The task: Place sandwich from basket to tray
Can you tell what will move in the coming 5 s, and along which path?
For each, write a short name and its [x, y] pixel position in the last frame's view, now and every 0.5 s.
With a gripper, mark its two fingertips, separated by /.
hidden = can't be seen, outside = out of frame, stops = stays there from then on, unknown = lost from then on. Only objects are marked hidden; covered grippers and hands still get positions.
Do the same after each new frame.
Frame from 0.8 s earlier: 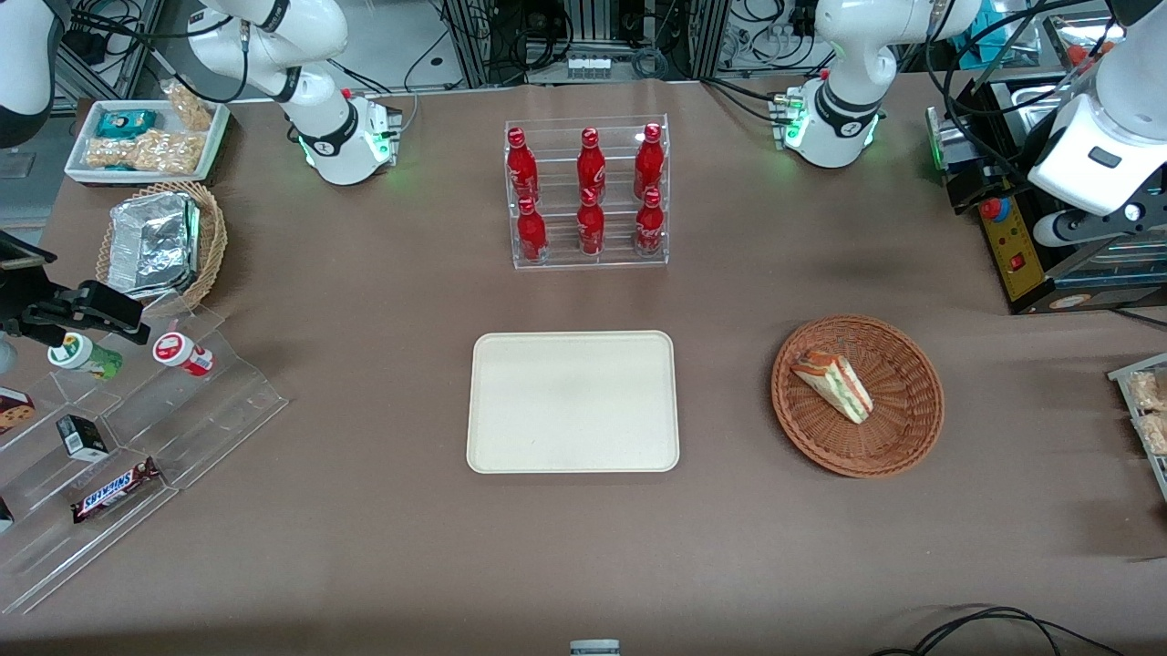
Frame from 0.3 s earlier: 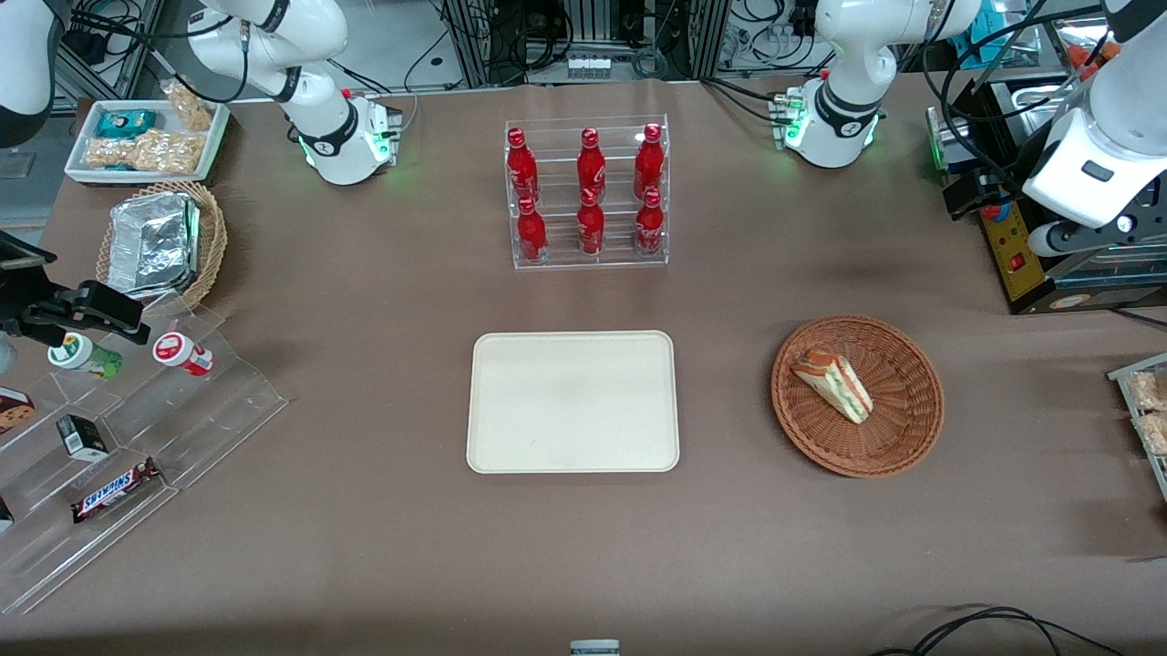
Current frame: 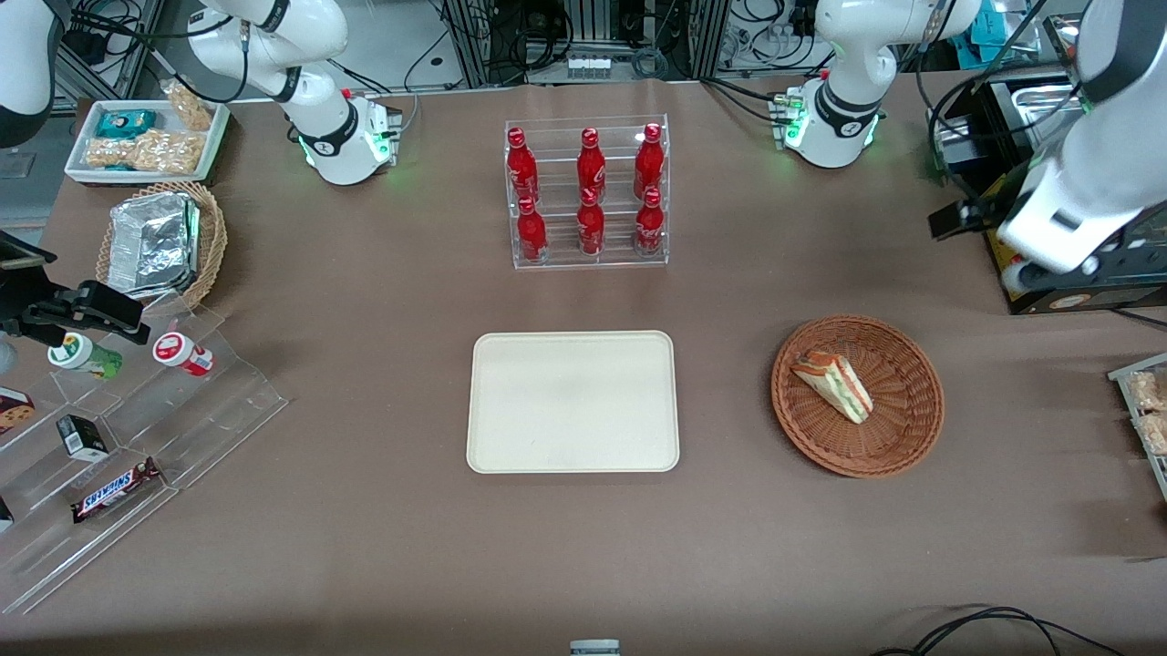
wrapped triangular sandwich: [835, 386] [835, 386] [835, 386] [835, 386] [835, 386] [835, 386] [835, 386] [835, 386] [835, 386] [836, 378] [776, 355]
gripper: [941, 232]/[1017, 218] [858, 280]/[925, 272] [814, 274]/[876, 264] [803, 269]/[863, 259] [798, 279]/[857, 269] [805, 328]/[856, 306] [805, 371]/[845, 338] [809, 381]/[846, 348] [825, 394]/[854, 363] [837, 391]/[846, 382] [782, 334]/[790, 330]

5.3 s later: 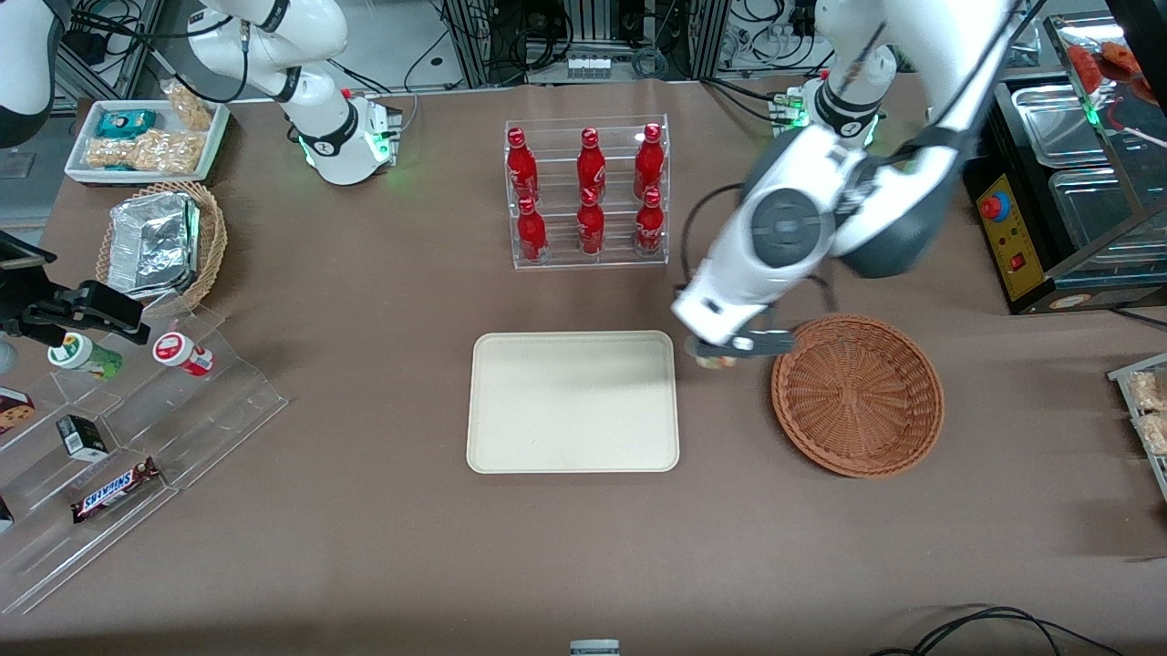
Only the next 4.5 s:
wrapped triangular sandwich: [715, 341] [597, 341] [567, 384] stops
gripper: [705, 306]/[713, 305] [602, 317]/[608, 319] [558, 372]/[565, 373] [550, 384]/[587, 382] [614, 349]/[676, 339] [793, 311]/[863, 299] [873, 290]/[944, 272] [907, 281]/[978, 259] [896, 247]/[969, 226] [914, 219]/[985, 198]

